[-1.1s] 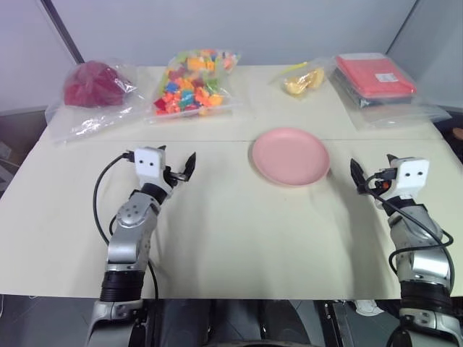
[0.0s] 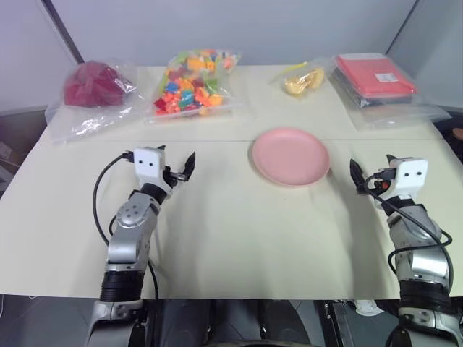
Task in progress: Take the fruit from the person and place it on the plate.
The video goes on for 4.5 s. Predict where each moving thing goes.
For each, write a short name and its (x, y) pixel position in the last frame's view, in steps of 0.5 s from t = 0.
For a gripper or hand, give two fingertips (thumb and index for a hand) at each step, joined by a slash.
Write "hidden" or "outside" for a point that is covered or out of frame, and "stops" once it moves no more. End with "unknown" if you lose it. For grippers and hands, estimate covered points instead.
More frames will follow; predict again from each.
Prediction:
red and yellow mango: hidden hidden (387, 59) (336, 56) (335, 59) (335, 61) (338, 63) (340, 65) (333, 78) (293, 132)
left gripper: (165, 145)/(195, 151) (165, 145)/(195, 151) (165, 145)/(195, 151) (171, 140)/(200, 150) (189, 129)/(214, 149) (200, 124)/(222, 148) (201, 124)/(224, 146) (196, 127)/(220, 148) (194, 127)/(219, 148) (195, 135)/(218, 156)
right gripper: (351, 158)/(386, 154) (351, 158)/(386, 154) (351, 157)/(386, 153) (349, 156)/(384, 151) (345, 153)/(380, 146) (338, 122)/(372, 114) (337, 70)/(368, 67) (315, 72)/(349, 69) (311, 79)/(343, 77) (276, 136)/(301, 130)
human hand: outside outside (396, 39)/(361, 57) (344, 33)/(313, 57) (342, 37)/(314, 60) (341, 39)/(314, 62) (346, 41)/(319, 64) (349, 46)/(321, 67) (353, 48)/(324, 69) outside

